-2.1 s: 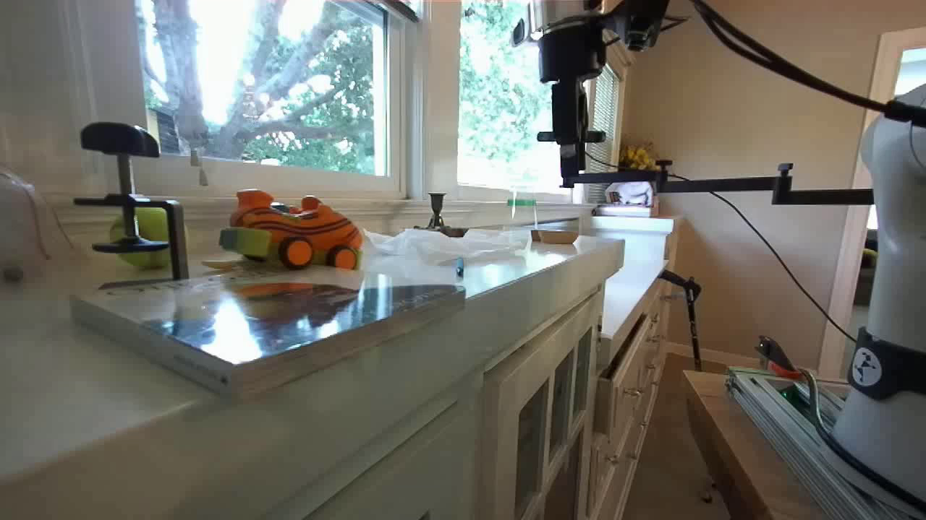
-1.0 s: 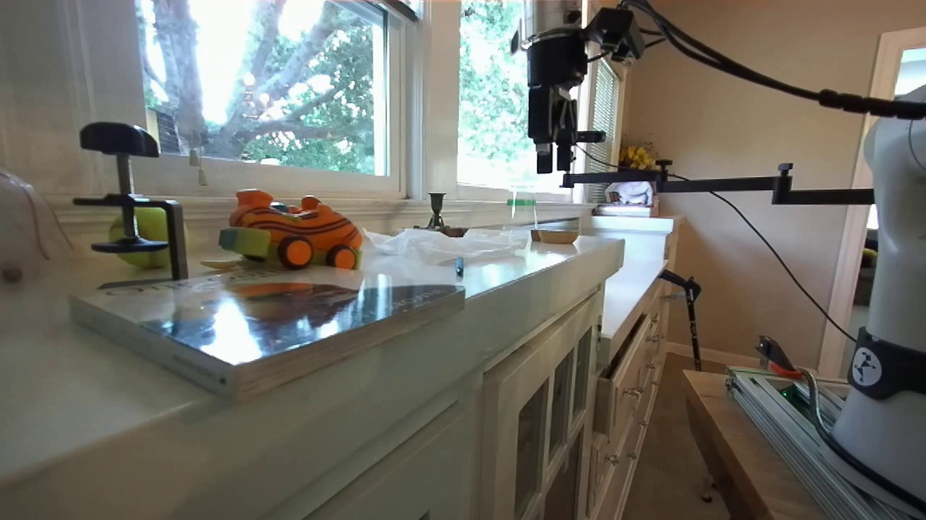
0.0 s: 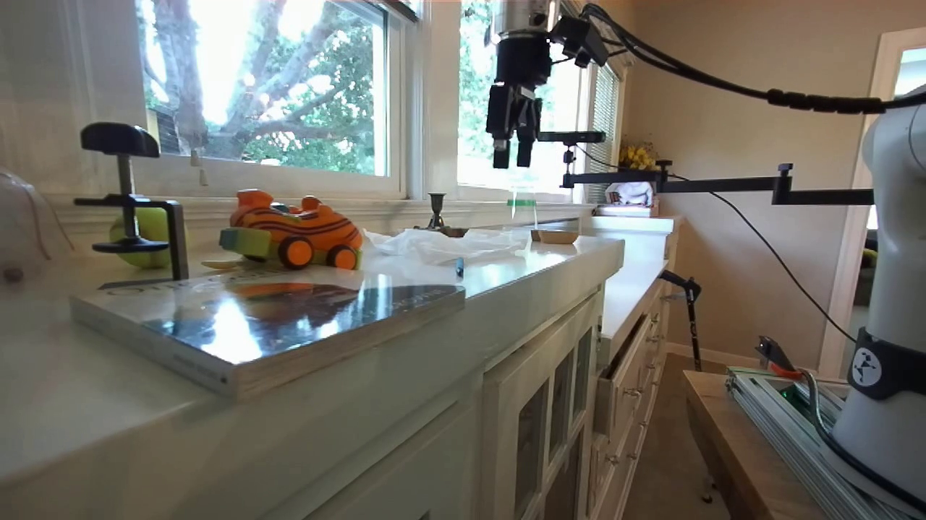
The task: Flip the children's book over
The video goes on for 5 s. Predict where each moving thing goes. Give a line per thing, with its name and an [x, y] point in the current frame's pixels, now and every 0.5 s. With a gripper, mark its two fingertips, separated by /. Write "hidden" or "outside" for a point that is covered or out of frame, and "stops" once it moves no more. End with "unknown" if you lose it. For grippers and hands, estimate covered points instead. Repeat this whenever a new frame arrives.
gripper: [521, 166]/[500, 168] [484, 168]/[462, 167] [459, 163]/[443, 158] [438, 162]/[434, 157] [435, 164]/[450, 161] [476, 166]/[510, 160] [478, 167]/[514, 161] [475, 168]/[511, 163] [440, 175]/[492, 167] [421, 184]/[485, 177] [398, 190]/[470, 193]

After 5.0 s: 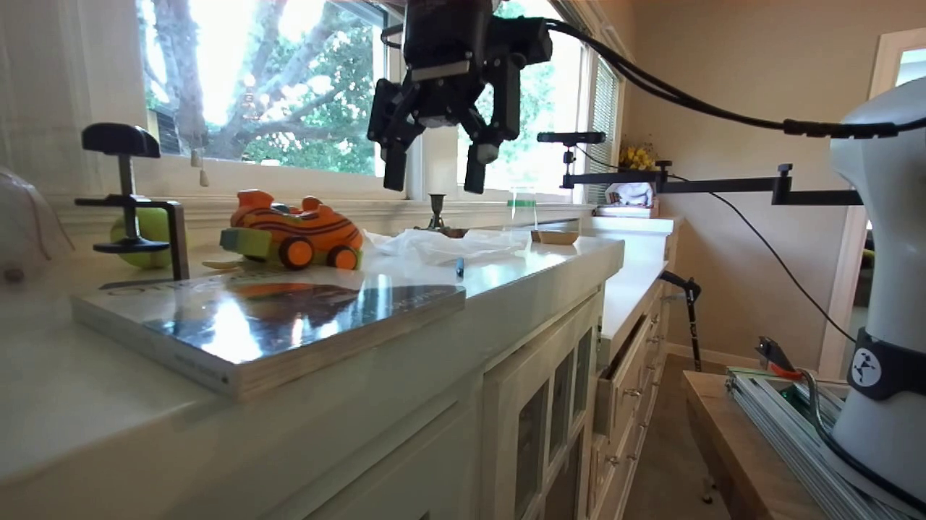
gripper: [398, 190]/[470, 193] [365, 179]/[441, 199] [320, 124]/[397, 170] [325, 129]/[402, 175] [337, 144]/[411, 192] [336, 145]/[405, 194] [334, 144]/[411, 197] [336, 149]/[424, 207] [338, 169]/[440, 232] [355, 205]/[467, 272] [357, 220]/[469, 296]

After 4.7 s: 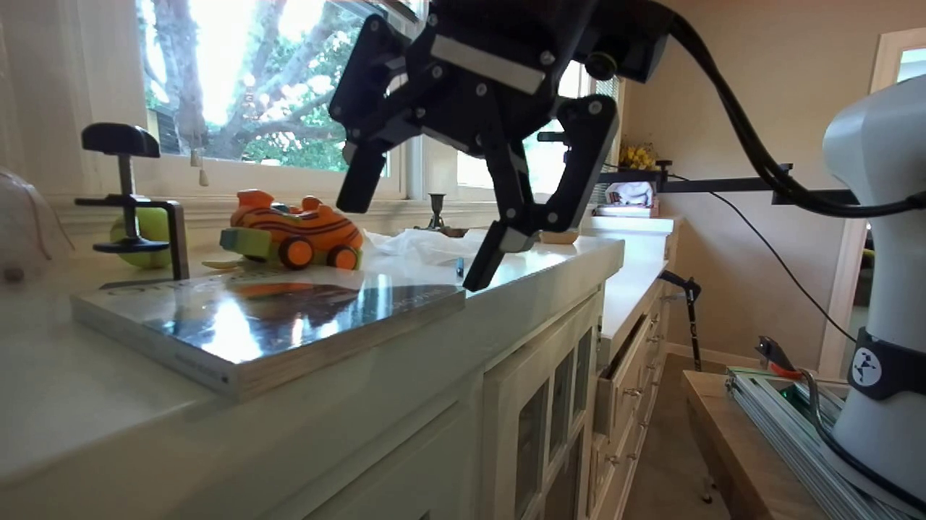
children's board book: [265, 315] [265, 315] [265, 315] [264, 315] [250, 312] [245, 312] [237, 313] [198, 324] [136, 314] [123, 225] [127, 185]
orange striped toy car: [294, 234] [294, 234] [294, 234] [293, 234] [289, 233] [289, 233] [289, 233] [286, 234] [283, 234] [276, 237] [270, 238]
gripper: [356, 211]/[469, 280] [361, 227]/[471, 306] [377, 244]/[477, 326] [382, 242]/[468, 321] [396, 275]/[439, 318] [404, 287]/[435, 318] [401, 287]/[430, 316] [394, 284]/[424, 314] [370, 263]/[402, 294] [286, 165]/[312, 195] [248, 110]/[261, 125]

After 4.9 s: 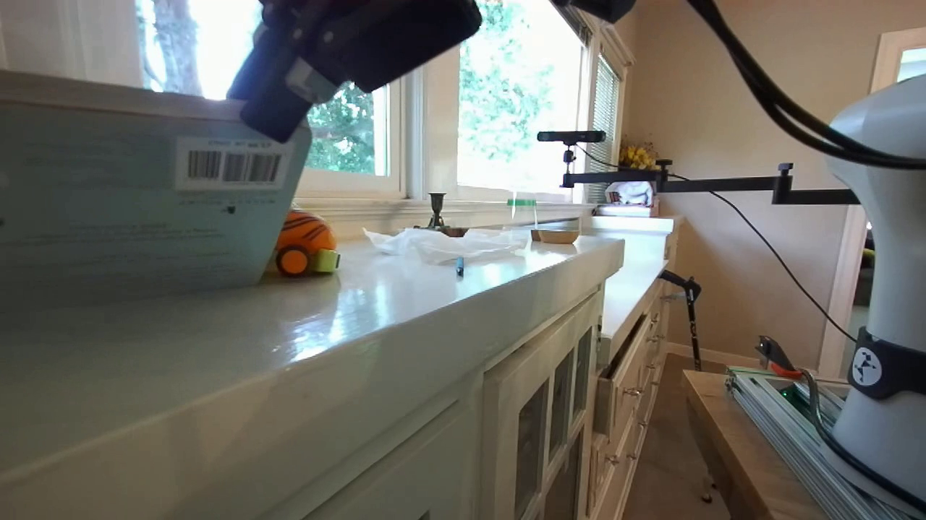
children's board book: [127, 186] [125, 173] [130, 162] [156, 150] [183, 131] [223, 125] [260, 119] [296, 119] [345, 139] [360, 160] [364, 175]
gripper: [249, 113]/[262, 129] [253, 100]/[262, 111] [253, 70]/[260, 78] [265, 40]/[273, 46] [271, 7]/[279, 12] outside outside outside [395, 10]/[402, 3] [417, 56]/[423, 50] [426, 88]/[430, 84]

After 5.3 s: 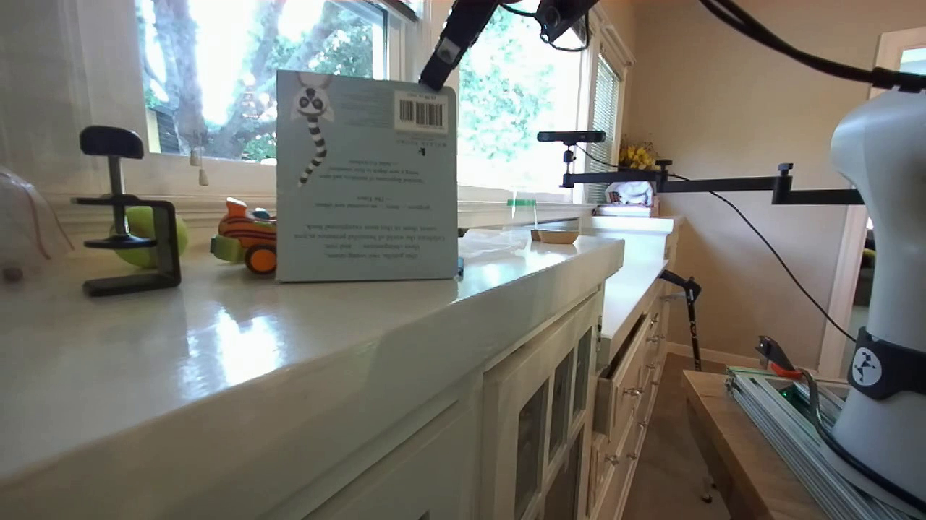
children's board book: [366, 179] [370, 182] [370, 182] [377, 178] [384, 174] [383, 172] [386, 173] [395, 170] [402, 155] [398, 140] [374, 132]
orange striped toy car: [281, 238] [281, 238] [281, 238] [283, 238] [286, 237] [287, 237] [288, 237] [293, 236] [303, 235] [313, 234] [313, 234]
blue pen: [460, 267] [460, 267] [460, 267] [460, 267] [460, 267] [460, 267] [465, 267] [479, 267] [495, 266] stops
gripper: [427, 94]/[429, 90] [431, 100]/[432, 95] [432, 99]/[432, 94] [442, 100]/[442, 95] [455, 101]/[455, 96] [453, 97]/[453, 92] [451, 95]/[452, 90] [451, 89]/[453, 86] [440, 66]/[441, 63] [431, 46]/[431, 43] [387, 25]/[387, 22]

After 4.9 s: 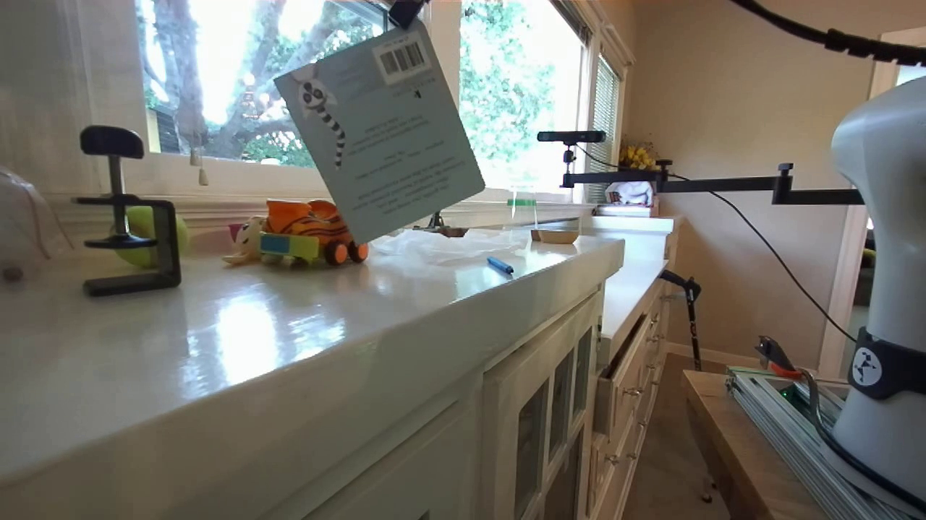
children's board book: [380, 133] [329, 123] [278, 113] [203, 84] [181, 113] [204, 129] [227, 156] [283, 278] [294, 302] stops
gripper: [395, 28]/[395, 25] [335, 8]/[335, 4] outside outside outside outside [273, 14]/[275, 7] [319, 117]/[323, 113] [330, 137]/[335, 134] [325, 135]/[341, 127] [326, 134]/[342, 121]

